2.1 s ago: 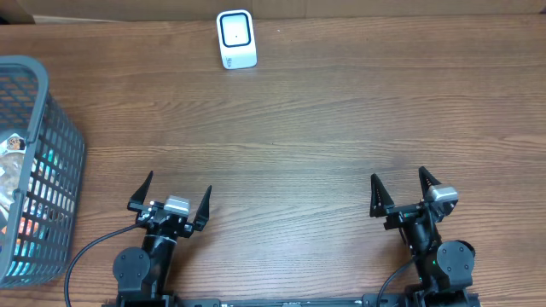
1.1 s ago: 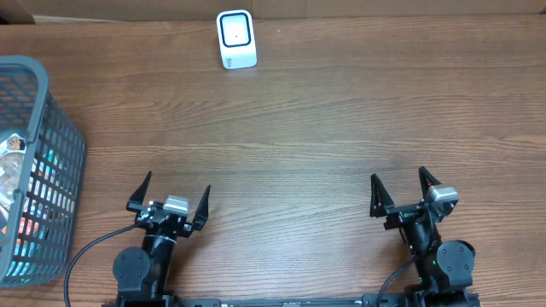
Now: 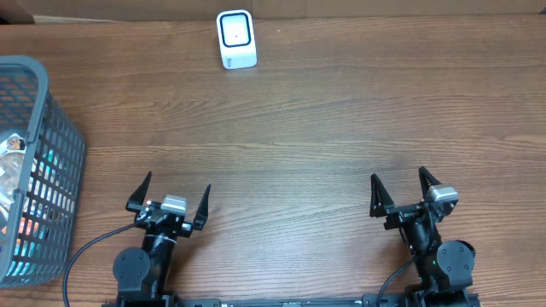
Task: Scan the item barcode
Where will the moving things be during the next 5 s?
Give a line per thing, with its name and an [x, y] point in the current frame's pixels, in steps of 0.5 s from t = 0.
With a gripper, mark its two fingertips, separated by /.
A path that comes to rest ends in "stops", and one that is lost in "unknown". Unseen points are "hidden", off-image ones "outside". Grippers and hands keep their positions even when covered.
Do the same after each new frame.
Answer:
small orange packet: [23, 228] [23, 228] [23, 228] [23, 228] [23, 228] [23, 228] [28, 227] [42, 224] hidden [90, 79] [276, 113]
robot's left gripper: [152, 174]/[199, 186] [135, 174]/[185, 178] [123, 139]/[176, 140] [138, 103]/[187, 101] outside outside [18, 241]/[27, 215] [31, 234]/[31, 233] outside [66, 71]/[67, 70] [272, 99]/[272, 99]

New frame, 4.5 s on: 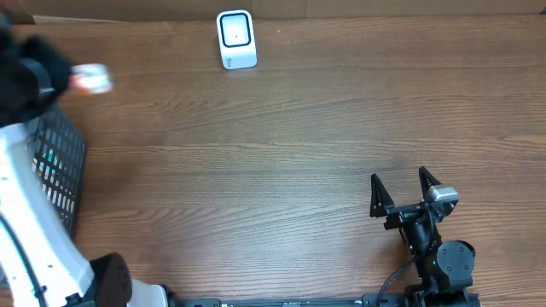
small orange packet: [90, 79] [276, 113] [284, 134] [288, 148] stops
beige and brown pouch: [15, 176] [15, 176] [15, 176] [15, 176] [15, 176] [15, 176] [15, 176] [16, 175] [15, 177] [8, 161] [14, 102]
robot's left gripper: [66, 71]/[67, 70] [272, 99]/[272, 99] [274, 133]/[302, 130] [209, 84]/[249, 75] outside/[3, 91] outside [20, 217]/[45, 187] [27, 213]/[47, 190] [36, 204]/[37, 203] outside outside

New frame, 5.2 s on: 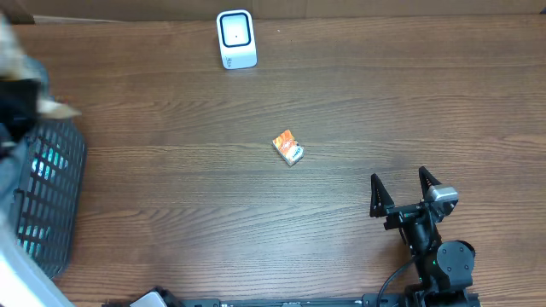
beige and brown pouch: [17, 78] [215, 118] [237, 162] [235, 169] stops
robot's left gripper: [37, 93]/[37, 93] [208, 144]/[208, 143] [234, 182]/[234, 182] [223, 183]/[246, 175] [196, 109]/[223, 101] [14, 148]/[33, 120] outside outside/[7, 150] [9, 183]/[30, 154] [35, 183]/[52, 163] [47, 164]/[47, 163]

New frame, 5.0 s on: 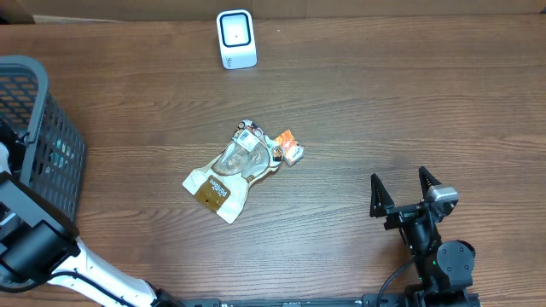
small teal tissue pack: [50, 161] [51, 167] [51, 174] [51, 180] [50, 181] [49, 182] [11, 140] [86, 112] [185, 131] [212, 144] [211, 144]
robot's left gripper: [47, 164]/[47, 163] [36, 166]/[36, 166] [23, 172]/[24, 172] [33, 177]/[53, 160] [43, 179]/[59, 167] [49, 176]/[49, 176] outside [50, 83]/[51, 83] [208, 119]/[208, 119] [200, 138]/[222, 135] [156, 101]/[203, 87]

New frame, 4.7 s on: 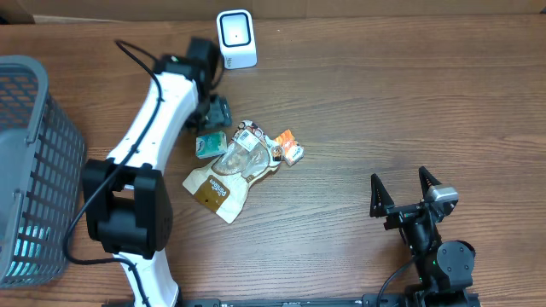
teal wipes packet: [27, 240] [27, 240] [27, 240] [27, 240] [27, 240] [25, 245] [21, 250] [16, 214] [51, 152] [176, 144] [257, 159]
robot's left gripper: [182, 133]/[219, 125] [100, 109]/[151, 86] outside/[28, 123] outside [13, 260]/[32, 222] [18, 265]/[37, 230] [23, 255]/[31, 239] [30, 221]/[31, 220] outside [191, 101]/[191, 101] [280, 152]/[280, 152]

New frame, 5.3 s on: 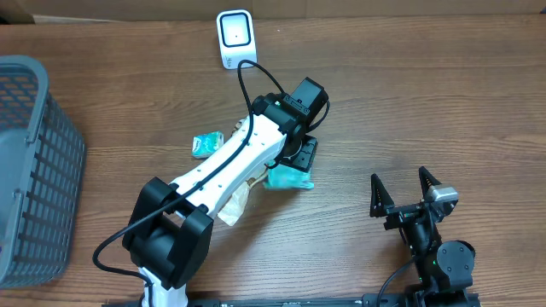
robot's left gripper: [280, 155]/[303, 162] [251, 122]/[283, 126] [39, 123]/[77, 95] outside outside/[6, 186] outside outside outside outside outside outside/[4, 191]

